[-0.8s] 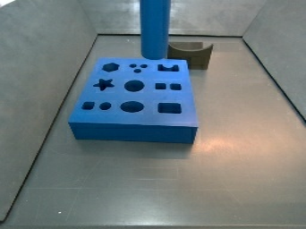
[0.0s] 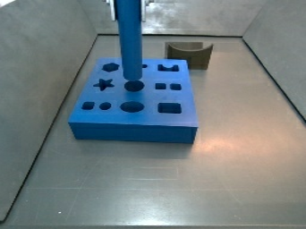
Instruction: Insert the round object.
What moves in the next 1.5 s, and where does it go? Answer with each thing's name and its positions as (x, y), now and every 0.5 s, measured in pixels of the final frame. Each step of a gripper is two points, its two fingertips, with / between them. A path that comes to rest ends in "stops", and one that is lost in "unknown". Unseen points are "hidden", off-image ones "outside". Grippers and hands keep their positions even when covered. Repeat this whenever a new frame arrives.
blue cylindrical peg: (131, 35) (131, 48) (132, 64) (133, 75)
robot gripper: (114, 21)/(143, 22) (116, 33)/(144, 34) (119, 48)/(144, 49) (120, 62)/(145, 63)

